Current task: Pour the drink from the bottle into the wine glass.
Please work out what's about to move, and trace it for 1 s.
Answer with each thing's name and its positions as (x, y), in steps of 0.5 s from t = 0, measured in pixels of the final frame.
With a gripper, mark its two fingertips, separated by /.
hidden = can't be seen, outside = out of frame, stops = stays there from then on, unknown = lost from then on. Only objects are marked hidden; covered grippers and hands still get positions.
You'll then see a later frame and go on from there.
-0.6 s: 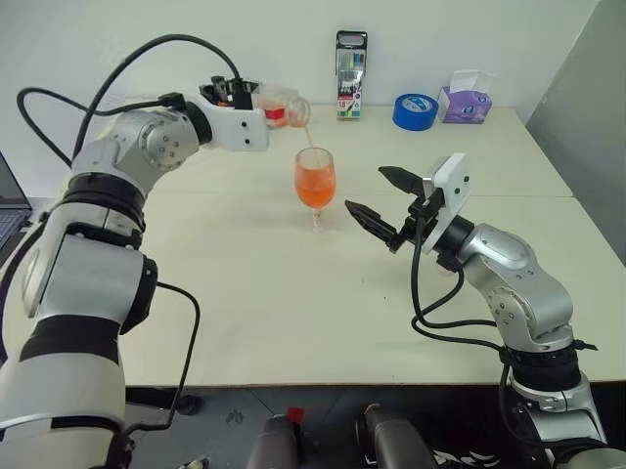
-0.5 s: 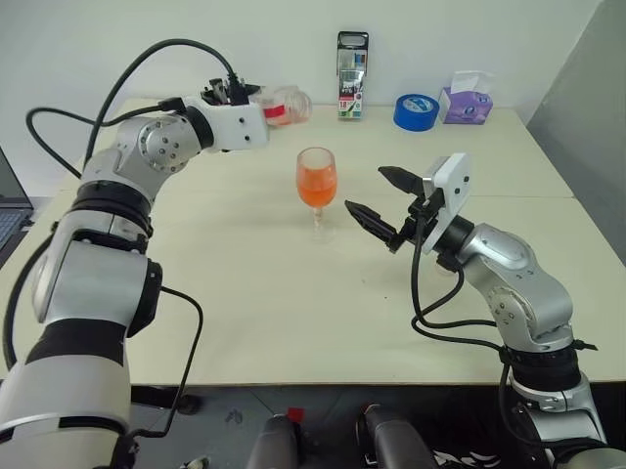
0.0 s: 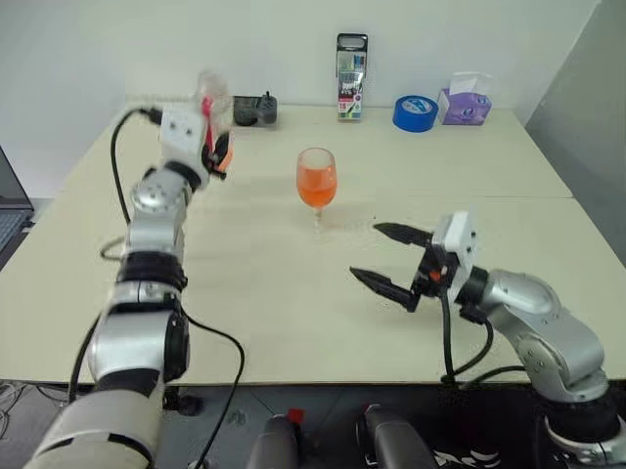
clear plastic bottle with red label: (213, 121) (217, 185) (215, 190)
left gripper: (228, 132)/(196, 128) (232, 187)/(201, 189) (236, 193)/(198, 194)

